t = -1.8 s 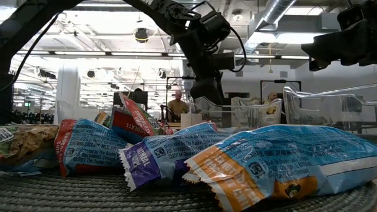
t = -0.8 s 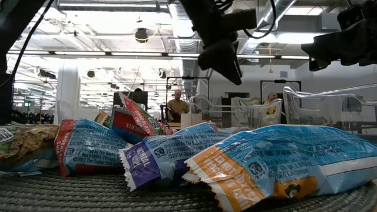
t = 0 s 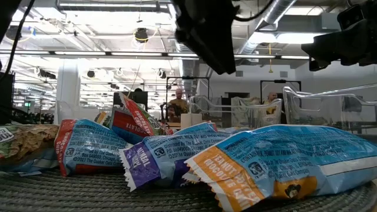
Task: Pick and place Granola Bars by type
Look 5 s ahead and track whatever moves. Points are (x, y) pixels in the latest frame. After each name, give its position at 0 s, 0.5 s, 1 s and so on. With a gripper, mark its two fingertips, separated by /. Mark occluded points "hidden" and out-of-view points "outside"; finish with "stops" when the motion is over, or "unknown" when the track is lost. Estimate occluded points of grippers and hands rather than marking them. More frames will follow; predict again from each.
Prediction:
pale-wrapped granola bar: hidden hidden hidden hidden hidden (174, 96) (199, 71) (205, 80) (211, 90) (216, 98) (217, 103)
robot's left gripper: (224, 73)/(233, 73) (164, 79)/(180, 80) (141, 104)/(158, 107) (143, 138)/(160, 141) (149, 139)/(157, 142) (180, 104)/(182, 104) (205, 75)/(206, 76) (217, 79)/(216, 80) (224, 90)/(223, 91) (225, 100)/(224, 102) (224, 100)/(221, 104)

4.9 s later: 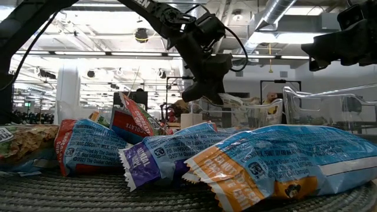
pale-wrapped granola bar: (217, 101) (219, 109) (221, 117) (224, 125) stops
green-wrapped granola bar: (106, 122) (106, 122) (106, 122) (106, 122) (106, 122) (106, 122) (106, 122) (106, 122) (106, 122) (104, 122) (134, 109)
robot's left gripper: (224, 100)/(222, 104) (223, 99)/(219, 106) (221, 95)/(217, 104) (221, 73)/(219, 81) (195, 66)/(199, 66) (128, 71)/(144, 65) (101, 93)/(123, 94) (109, 121)/(133, 125) (99, 144)/(123, 150) (107, 148)/(124, 151) (148, 123)/(157, 124)

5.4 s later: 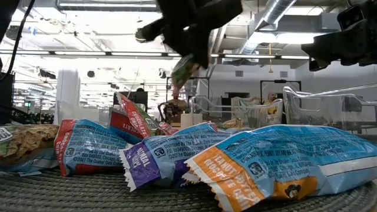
green-wrapped granola bar: (186, 69) (194, 54) (209, 59) (220, 67) (219, 85) (217, 102) (217, 105) (217, 104) (218, 98) (233, 127) (233, 127)
robot's left gripper: (198, 69)/(205, 69) (203, 52)/(206, 56) (200, 56)/(203, 60) (229, 68)/(229, 72) (230, 83)/(228, 87) (226, 104)/(224, 108) (225, 107)/(223, 110) (226, 106)/(224, 109) (228, 99)/(227, 103) (228, 90)/(226, 103) (231, 87)/(228, 101)

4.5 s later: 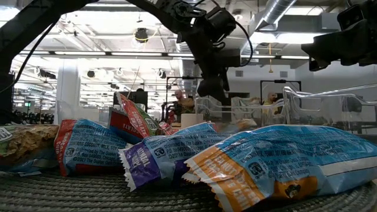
robot's left gripper: (228, 90)/(226, 103) (231, 87)/(228, 101) (236, 82)/(235, 96) (246, 87)/(247, 99) (220, 92)/(222, 104) (206, 98)/(207, 109) (196, 103)/(200, 112) (178, 111)/(186, 113) (171, 70)/(168, 57) (153, 46)/outside (218, 77)/(227, 46)

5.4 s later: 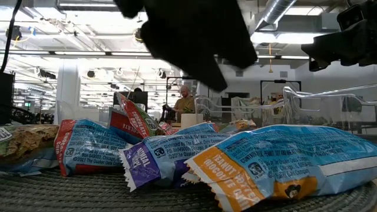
blue and purple oatmeal raisin bar: (184, 156) (184, 156) (177, 157) (160, 157) (166, 148) (178, 135) (193, 94) (209, 53) (202, 41) (153, 61) (112, 81)
blue and orange peanut butter bar: (283, 163) (282, 165) (249, 168) (233, 170) (242, 168) (247, 171) stops
blue and red chocolate chip bar: (131, 147) (131, 147) (122, 149) (111, 151) stops
green and red chocolate chip bar: (144, 122) (144, 122) (134, 123) (120, 122) (120, 122) (118, 121) (119, 125) (120, 129) stops
robot's left gripper: (233, 84)/(262, 59) (238, 127)/(278, 129) (220, 144)/(239, 155) (213, 156)/(214, 163) (217, 156)/(218, 159) (225, 148)/(226, 148) (252, 48)/(252, 48) (243, 23)/(243, 23) (213, 44)/(213, 44) (158, 64)/(158, 64) (117, 83)/(117, 83)

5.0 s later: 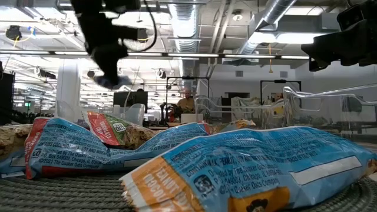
blue and purple oatmeal raisin bar: (112, 81) (105, 108) (104, 111) hidden hidden hidden hidden hidden hidden hidden hidden
robot's left gripper: (117, 83)/(117, 83) (107, 108)/(107, 108) (107, 113)/(108, 114) (110, 108)/(114, 112) (129, 86)/(133, 88) (122, 88)/(115, 84) (111, 101)/(93, 96) (141, 63)/(116, 49) (233, 21)/outside (246, 92)/(279, 80) (267, 148)/(317, 154)

